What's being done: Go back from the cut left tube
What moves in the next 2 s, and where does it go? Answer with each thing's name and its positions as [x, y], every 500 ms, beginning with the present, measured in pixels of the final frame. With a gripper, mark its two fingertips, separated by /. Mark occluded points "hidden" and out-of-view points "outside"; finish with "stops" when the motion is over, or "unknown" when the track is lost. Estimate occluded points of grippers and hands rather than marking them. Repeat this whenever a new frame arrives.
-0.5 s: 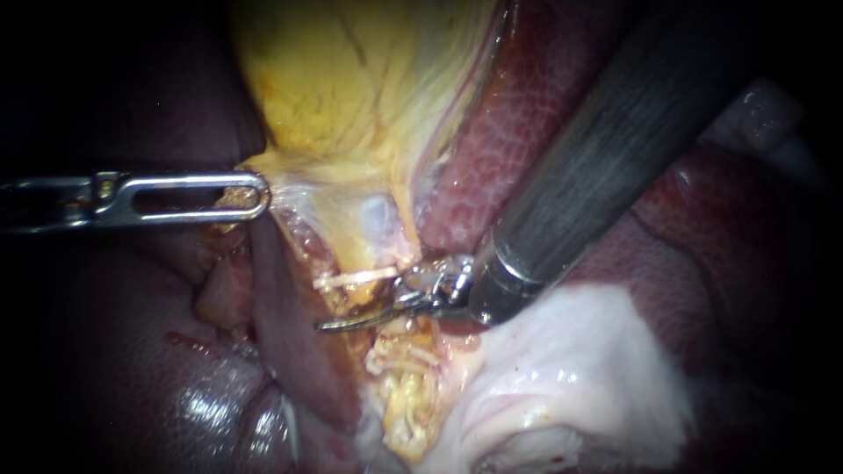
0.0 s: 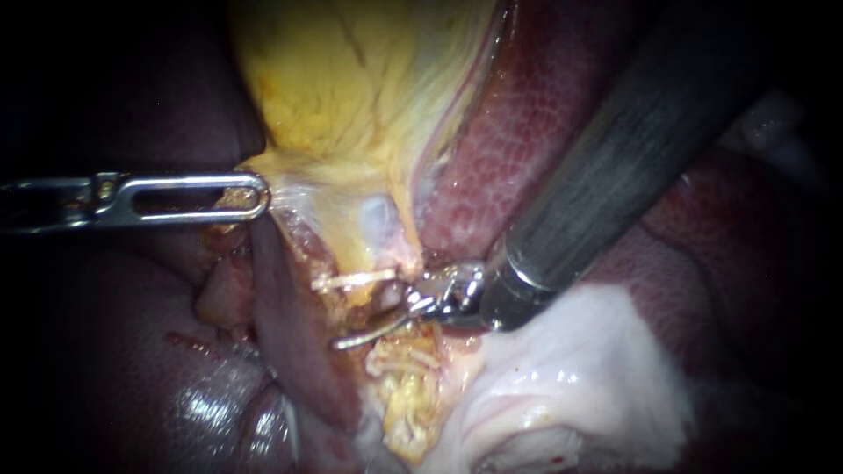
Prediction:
yellow gallbladder with clipped duct: [365, 116] [365, 116] [365, 118] [374, 121] [383, 124]
left gripper: [269, 192]/[266, 199] [269, 192]/[266, 199] [270, 196]/[267, 203] [300, 207]/[296, 214] [329, 219]/[325, 225]
right gripper (scissors): [333, 346]/[342, 323] [339, 358]/[345, 317] [445, 355]/[421, 302] [479, 324]/[456, 264] [514, 292]/[491, 226]

